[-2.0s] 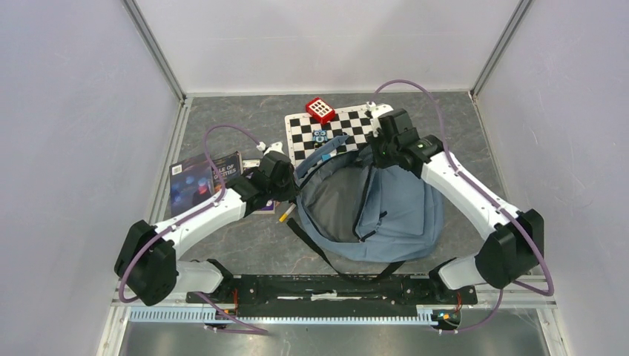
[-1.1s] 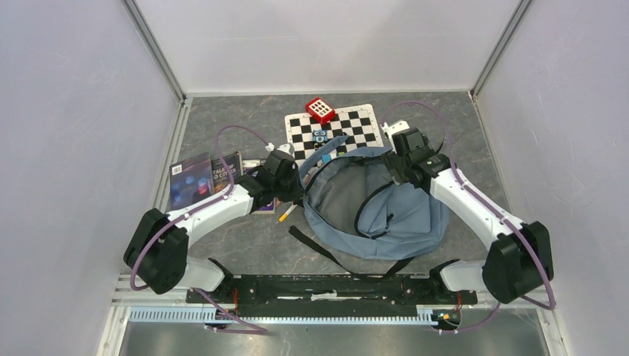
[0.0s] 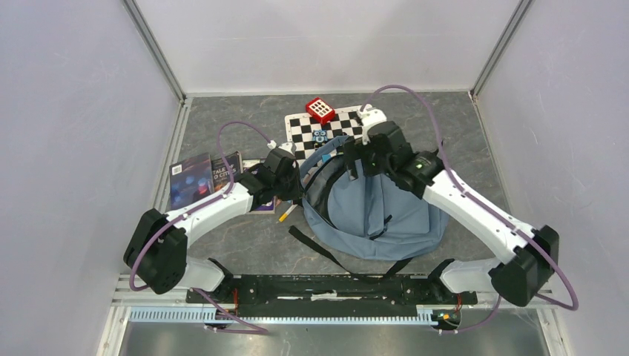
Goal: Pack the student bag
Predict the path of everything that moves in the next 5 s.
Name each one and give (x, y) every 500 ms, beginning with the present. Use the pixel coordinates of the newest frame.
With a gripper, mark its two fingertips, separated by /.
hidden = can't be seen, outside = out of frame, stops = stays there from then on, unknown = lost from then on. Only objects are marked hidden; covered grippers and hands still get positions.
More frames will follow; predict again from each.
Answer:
robot's left gripper: (304, 192)/(304, 192) (304, 192)/(304, 192) (302, 192)/(302, 192) (302, 191)/(302, 191) (299, 192)/(299, 192) (301, 194)/(301, 194) (302, 193)/(302, 193) (293, 192)/(307, 190) (245, 178)/(273, 172) (203, 195)/(219, 173) (194, 219)/(193, 193)
robot's right gripper: (348, 166)/(375, 155) (317, 194)/(339, 184) (315, 205)/(333, 194) (336, 206)/(337, 205) (361, 181)/(361, 181) (407, 203)/(414, 203) (411, 187)/(438, 191) (380, 173)/(406, 169) (372, 174)/(398, 168) (368, 173)/(394, 166) (363, 168)/(389, 158)

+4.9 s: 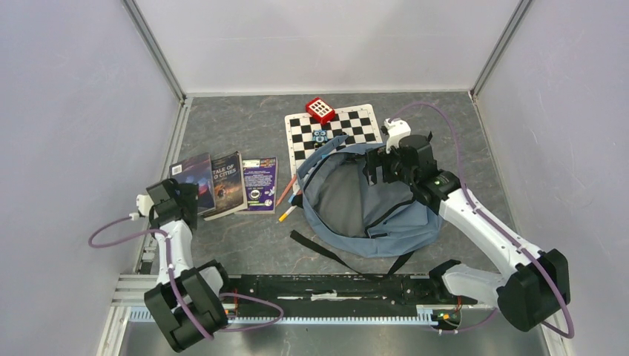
dark blue book: (193, 186) (193, 186) (191, 181) (189, 175) (187, 169) (187, 161) (202, 154) (222, 157) (243, 163) (256, 166) (255, 169)
robot's left gripper: (195, 215)/(196, 188) (195, 224)/(189, 199) (197, 213)/(191, 194) (190, 198)/(190, 198) (184, 186)/(184, 185) (181, 172)/(181, 171) (194, 160)/(194, 159) (209, 140)/(210, 139) (231, 154)/(231, 154) (249, 151)/(250, 151) (246, 145)/(246, 145)

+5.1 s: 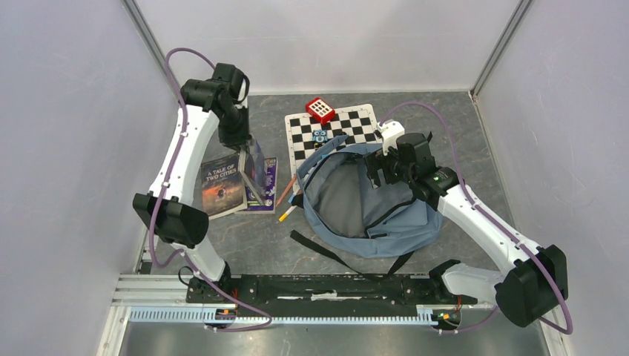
blue backpack: (371, 201) (371, 201) (371, 201) (371, 201) (371, 201) (376, 196) (383, 192) (387, 191) stops
dark blue book: (254, 170) (253, 173) (264, 164) (299, 140) (323, 166) (332, 176) (347, 177) (363, 178) (374, 178) (374, 177) (380, 179)
robot's left gripper: (246, 151)/(247, 151) (244, 163)/(258, 161) (251, 156)/(256, 155) (288, 141)/(292, 140) (308, 167)/(311, 165) (314, 174)/(317, 172) (331, 172)/(333, 170) (346, 180)/(348, 178) (364, 181)/(370, 177) (349, 185)/(371, 177) (361, 189)/(382, 182)
robot's right gripper: (369, 173)/(393, 161) (369, 174)/(393, 161) (376, 175)/(403, 163) (397, 180)/(426, 174) (398, 184)/(413, 184) (411, 160)/(411, 160) (410, 154)/(410, 154) (408, 151)/(408, 151) (404, 146)/(404, 146) stops

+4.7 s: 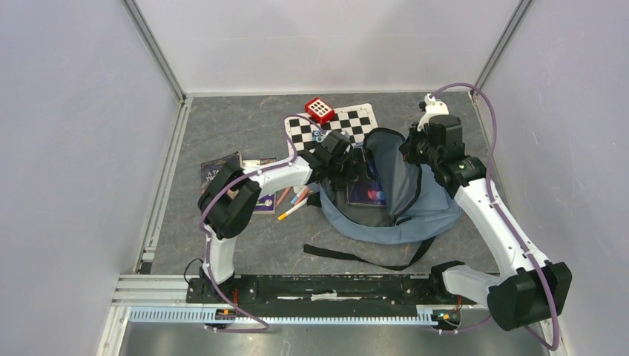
A Tale of Two Cities book: (224, 186) (224, 186) (224, 186) (224, 186) (224, 186) (218, 187) (214, 190) (236, 165) (276, 148) (319, 134) (343, 134)
robot's left gripper: (353, 188)/(375, 181) (361, 190)/(383, 184) (313, 148)/(339, 146) (229, 173)/(256, 169) (223, 185)/(249, 184) (231, 188)/(238, 188) (229, 183)/(229, 183) (231, 163)/(231, 163) (249, 138)/(249, 138) (293, 123)/(293, 123) (327, 137)/(327, 137)
robot's right gripper: (403, 147)/(403, 147) (401, 147)/(401, 147) (412, 155)/(412, 155) (415, 167)/(420, 167) (419, 164)/(440, 166) (423, 162)/(445, 164) (425, 160)/(448, 163) (431, 141)/(455, 144) (388, 138)/(416, 132) (352, 132)/(370, 126) (347, 121)/(361, 119)

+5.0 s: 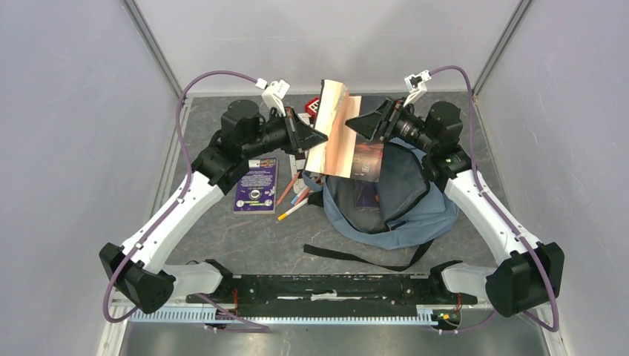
A Tale of Two Cities book: (343, 134) (350, 144) (353, 153) (363, 153) (373, 142) (361, 135) (356, 135) (358, 140) (351, 152) (345, 163) (352, 168)
robot's left gripper: (326, 137)/(326, 137) (346, 150)/(346, 150) (356, 156)/(356, 156) (350, 148)/(378, 162) (314, 141)/(335, 140) (325, 132)/(339, 132) (341, 128)/(346, 129) (354, 141)/(355, 141) (344, 152)/(347, 151) (330, 170)/(334, 168) (343, 166)/(346, 164)
robot's right gripper: (347, 121)/(362, 118) (346, 115)/(360, 117) (343, 121)/(361, 124) (359, 133)/(364, 133) (386, 114)/(391, 114) (373, 106)/(374, 105) (373, 108)/(374, 105) (373, 109)/(373, 106) (388, 101)/(410, 96) (405, 163)/(432, 163) (418, 179)/(418, 179)

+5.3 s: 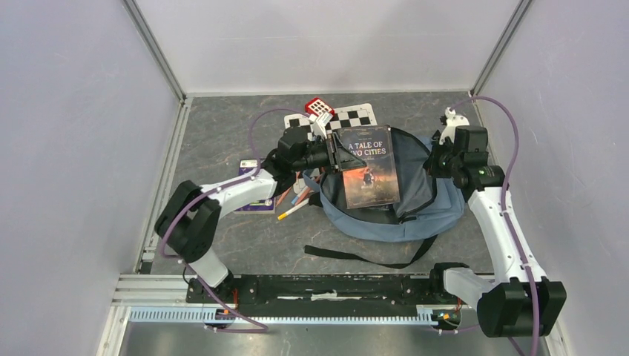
A Tale of Two Cities book: (370, 167) (364, 179) (368, 181) (373, 182) (375, 182) (373, 185) (379, 188) (385, 192) stops
robot's left gripper: (363, 164)/(365, 163) (358, 178)/(360, 176) (352, 181)/(355, 179) (366, 184)/(371, 183) (357, 187)/(377, 182) (346, 191)/(362, 189) (360, 189)/(370, 188) (365, 193)/(380, 192) (326, 168)/(351, 167) (265, 169)/(292, 167) (257, 181)/(282, 185)
robot's right gripper: (426, 164)/(426, 164) (434, 154)/(434, 154) (434, 154)/(434, 154) (420, 149)/(420, 149) (417, 148)/(417, 148) (417, 148)/(417, 148) (414, 152)/(414, 152) (418, 160)/(418, 160) (431, 168)/(431, 168) (421, 174)/(449, 179) (420, 170)/(450, 175)

